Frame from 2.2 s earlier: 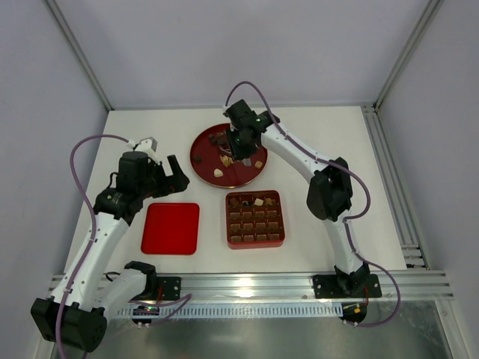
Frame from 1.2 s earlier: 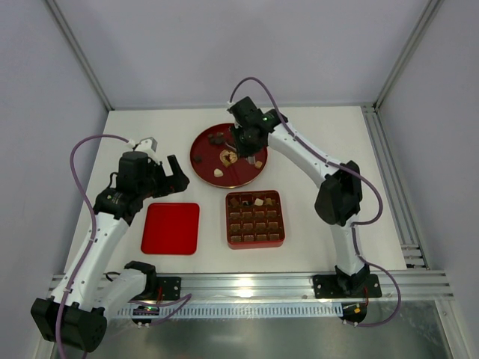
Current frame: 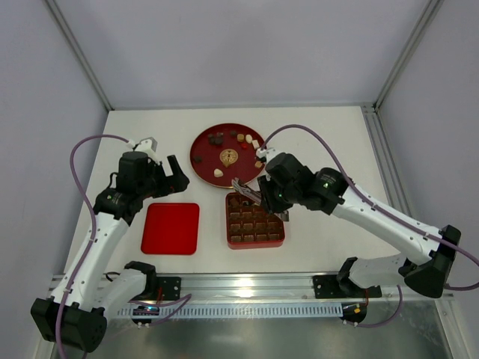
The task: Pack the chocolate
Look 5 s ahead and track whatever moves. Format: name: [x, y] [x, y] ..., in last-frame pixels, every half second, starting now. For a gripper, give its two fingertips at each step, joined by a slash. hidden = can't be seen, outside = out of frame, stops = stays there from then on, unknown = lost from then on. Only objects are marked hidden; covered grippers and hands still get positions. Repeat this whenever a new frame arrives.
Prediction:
metal tongs: [259, 199] [260, 217] [255, 220] [254, 221] [255, 219] [260, 208] [260, 171] [250, 161] [245, 163] [243, 165] [242, 166]
brown chocolate: [235, 183] [236, 200] [233, 205] [232, 208] [234, 215] stops
robot's right gripper: [263, 206]/[269, 203] [264, 226]/[270, 223] [259, 228]/[265, 225] [258, 229]/[265, 226] [258, 229]/[265, 225] [261, 216]/[268, 213] [263, 168]/[270, 166] [247, 171]/[255, 168] [243, 171]/[251, 168] stops

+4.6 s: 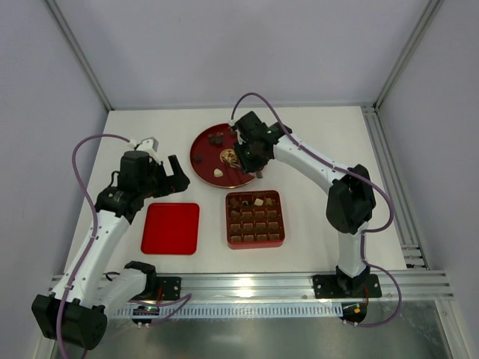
metal tongs: [242, 165] [242, 166] [242, 165] [242, 163] [243, 162] [246, 161] [254, 164] [263, 180] [270, 204] [272, 216] [271, 219]
caramel-coloured chocolate: [226, 162] [225, 159] [225, 158] [226, 155] [226, 154] [229, 152] [235, 153] [241, 167] [246, 190] [247, 203] [247, 207]
robot's right gripper: [244, 173]/[251, 170] [243, 173]/[250, 170] [244, 172]/[251, 169] [244, 169]/[250, 167] [244, 168]/[250, 166] [247, 165]/[253, 162] [257, 171]/[263, 169] [269, 186]/[275, 184] [274, 212]/[280, 209] [276, 225]/[282, 222] [273, 224]/[279, 221]

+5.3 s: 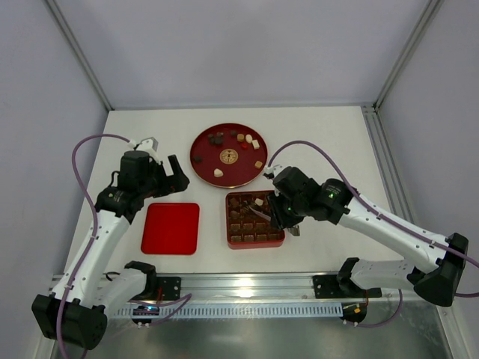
metal tongs: [271, 219] [271, 220] [271, 220] [273, 217] [282, 201] [306, 152] [307, 145] [310, 154] stops
robot's left gripper: [163, 186]/[188, 180] [163, 186]/[188, 180] [163, 186]/[188, 180] [163, 186]/[188, 180] [163, 186]/[188, 180] [164, 186]/[189, 180] [165, 186]/[190, 181] [167, 187]/[191, 182] [167, 188]/[192, 182] [165, 200]/[190, 193] [181, 222]/[200, 217]
robot's right gripper: [273, 224]/[279, 221] [273, 225]/[280, 222] [273, 225]/[280, 222] [273, 225]/[281, 221] [284, 204]/[293, 202] [305, 155]/[313, 156] [302, 153]/[312, 154] [304, 164]/[319, 166] [302, 167]/[322, 169] [302, 155]/[323, 159] [288, 156]/[310, 157]

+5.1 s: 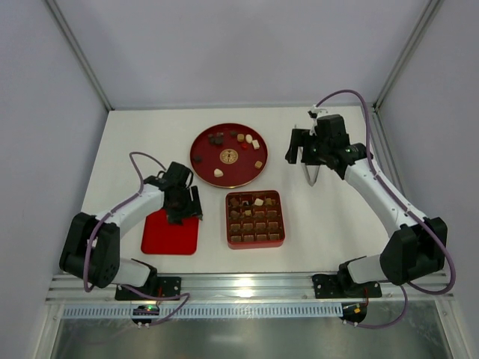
red square lid: [171, 228] [169, 231] [169, 232] [170, 221] [175, 213] [179, 211] [182, 210] [186, 210] [186, 210] [190, 210] [194, 209]
robot's left gripper: [183, 223]/[201, 218] [190, 224]/[197, 222] [195, 221]/[195, 221] [194, 209]/[195, 209] [197, 201]/[198, 201] [202, 197]/[202, 197] [204, 196]/[205, 196] [208, 197]/[208, 196] [207, 195]/[207, 195] [210, 194]/[211, 194] [214, 192]/[214, 192]
robot's right gripper: [287, 157]/[309, 157] [283, 161]/[305, 160] [281, 165]/[304, 164] [274, 171]/[296, 169] [253, 185]/[271, 183] [226, 201]/[242, 199] [214, 207]/[229, 205] [202, 208]/[214, 207] [196, 206]/[205, 206] [199, 213]/[207, 213] [201, 211]/[205, 211]

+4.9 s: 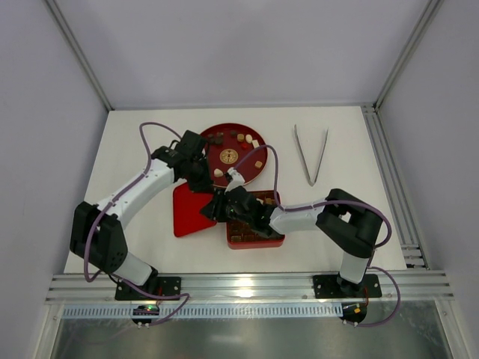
red square lid: [194, 209] [196, 209] [205, 186] [247, 142] [260, 136] [259, 137] [260, 138] [258, 143] [250, 143] [236, 153] [244, 183]
robot's left gripper: [214, 192]/[214, 192] [204, 188]/[220, 183] [182, 146]/[204, 144] [210, 161]/[235, 177] [245, 164]/[267, 185] [247, 157]/[264, 174] [255, 156]/[261, 162] [260, 158]/[261, 160] [256, 161]/[258, 163] [233, 158]/[234, 157] [235, 181]/[235, 180]
robot's right gripper: [201, 211]/[205, 211] [205, 212]/[207, 212] [218, 188]/[219, 188] [268, 133]/[270, 133] [272, 143]/[274, 144] [271, 144]/[273, 145] [273, 148]/[275, 149] [267, 144]/[281, 150] [296, 111]/[317, 122] [308, 150]/[328, 160] [298, 189]/[314, 195]

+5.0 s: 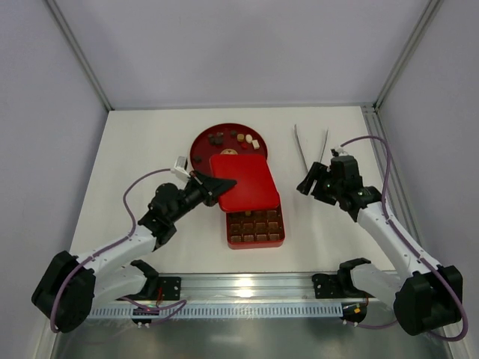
red square lid: [244, 182] [251, 188] [253, 201] [254, 208] [251, 215] [248, 219] [247, 220] [246, 221] [244, 220] [242, 220] [239, 221]
robot's left gripper: [235, 181]/[235, 180] [240, 187]/[240, 187] [242, 200]/[242, 199] [245, 206]/[245, 205] [242, 211]/[242, 210] [239, 218]/[239, 215] [238, 221]/[240, 215] [236, 220]/[238, 214] [232, 223]/[236, 217] [228, 224]/[235, 218] [222, 225]/[231, 219]
robot's right gripper: [298, 188]/[315, 194] [294, 201]/[304, 205] [286, 209]/[294, 212] [283, 212]/[291, 214] [282, 211]/[291, 214] [282, 212]/[291, 214] [282, 212]/[290, 214] [282, 211]/[290, 214] stops

